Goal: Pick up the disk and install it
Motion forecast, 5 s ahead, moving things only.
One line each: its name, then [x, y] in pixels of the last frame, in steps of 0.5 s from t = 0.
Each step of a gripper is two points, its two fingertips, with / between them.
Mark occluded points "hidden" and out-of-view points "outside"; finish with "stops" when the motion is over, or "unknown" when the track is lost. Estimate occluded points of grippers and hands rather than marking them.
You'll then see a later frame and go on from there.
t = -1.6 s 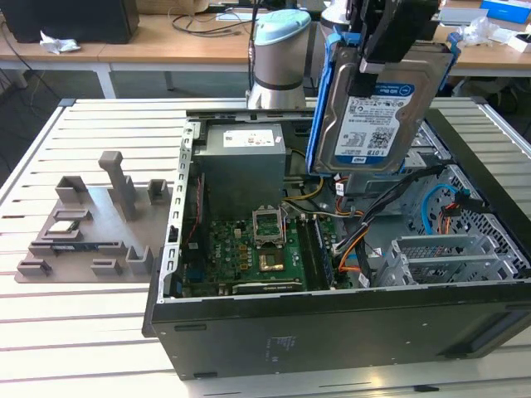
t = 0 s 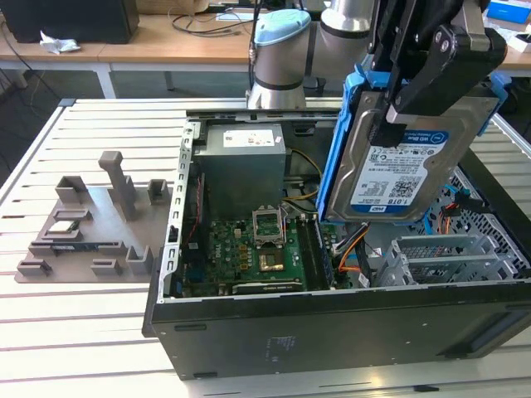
hard disk in blue caddy: [407, 149] [414, 158] [421, 167] [431, 172] [445, 172] [462, 171] [476, 174] [488, 180] [489, 181] stops
black two-finger gripper: [384, 145]/[381, 133] [391, 157]/[387, 144] [397, 168]/[393, 154] [408, 174]/[403, 160] [425, 172]/[420, 158] [446, 172]/[440, 158] [468, 176]/[461, 162] [490, 181]/[484, 168] [492, 182]/[485, 169] stops

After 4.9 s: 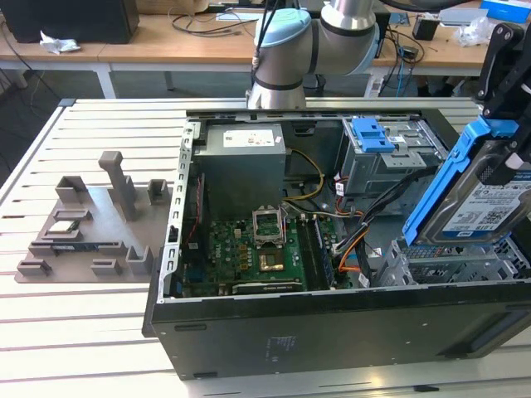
hard disk in blue caddy: [490, 183] [489, 185] [488, 187] [486, 189] [484, 192] [480, 197] [476, 201] [472, 206] [468, 211] [463, 216] [458, 222]
black two-finger gripper: [494, 183]/[487, 171] [492, 185]/[486, 173] [491, 187]/[484, 175] [490, 189]/[483, 177] [487, 193]/[480, 180] [482, 198]/[476, 185] [479, 202]/[473, 190] [474, 208]/[469, 196] [470, 215]/[464, 203] [465, 222]/[459, 211] [460, 229]/[455, 217]

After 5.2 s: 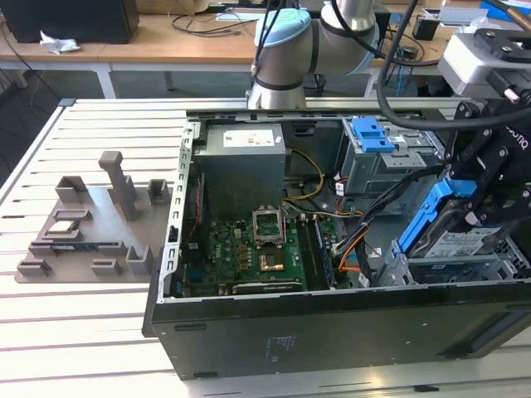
hard disk in blue caddy: [456, 225] [455, 226] [452, 231] [447, 240] [441, 249] [436, 258] [432, 264] stops
black two-finger gripper: [458, 231]/[453, 220] [457, 233]/[452, 221] [456, 233]/[451, 221] [455, 230]/[450, 218] [455, 227]/[449, 214] [454, 225]/[449, 211] [452, 223]/[447, 211] [449, 223]/[447, 217] [451, 229]/[448, 223] [449, 233]/[446, 227] [446, 235]/[444, 230]

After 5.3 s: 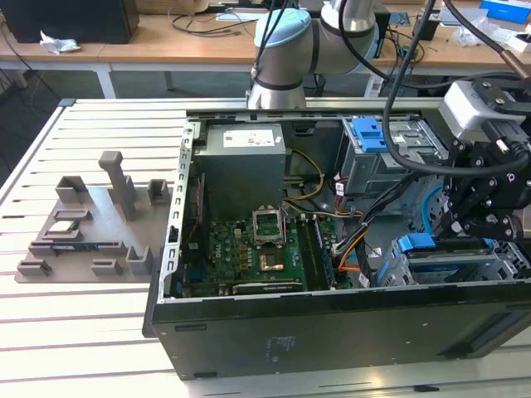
black two-finger gripper: [446, 238]/[443, 232] [448, 243]/[445, 237] [449, 247]/[446, 242] [450, 247]/[447, 242] [457, 237]/[455, 231] [468, 223]/[465, 217] [477, 211]/[474, 206] [477, 211]/[474, 206] [480, 211]/[476, 205] [484, 211]/[480, 205] [497, 206]/[493, 200]

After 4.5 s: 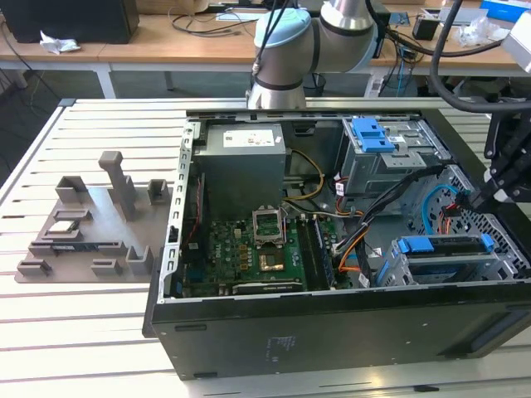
black two-finger gripper: [484, 211]/[480, 205] [497, 206]/[493, 200] [510, 202]/[506, 195] [521, 198]/[517, 191] [524, 197]/[520, 191] [515, 199]/[511, 193] [504, 202]/[500, 195] [499, 203]/[494, 195] [493, 204]/[488, 194] [488, 206]/[482, 194] [488, 209]/[479, 191]

